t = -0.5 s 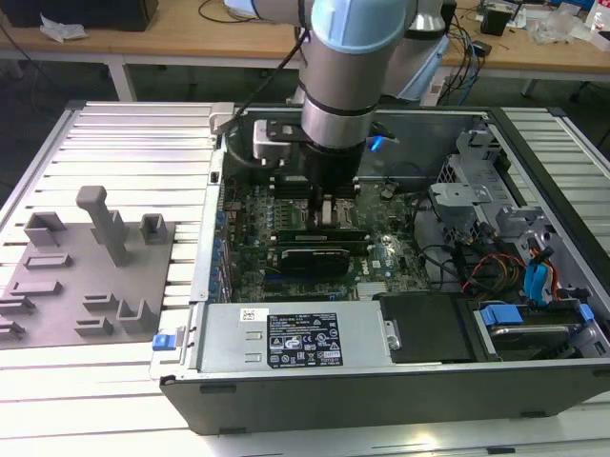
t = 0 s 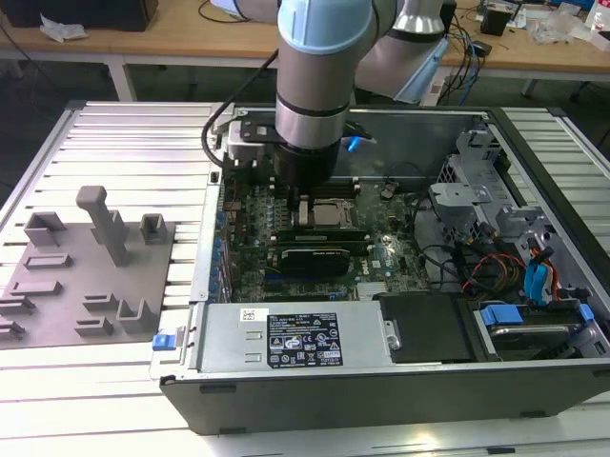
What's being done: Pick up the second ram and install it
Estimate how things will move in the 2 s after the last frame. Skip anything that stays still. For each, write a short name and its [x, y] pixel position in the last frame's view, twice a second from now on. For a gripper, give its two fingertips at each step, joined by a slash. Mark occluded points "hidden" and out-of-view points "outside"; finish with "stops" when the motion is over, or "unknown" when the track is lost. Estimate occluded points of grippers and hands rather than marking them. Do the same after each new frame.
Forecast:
robot gripper: [294, 228]/[294, 222] [291, 230]/[291, 225] [295, 230]/[295, 225] [306, 228]/[306, 222] [316, 223]/[316, 218]

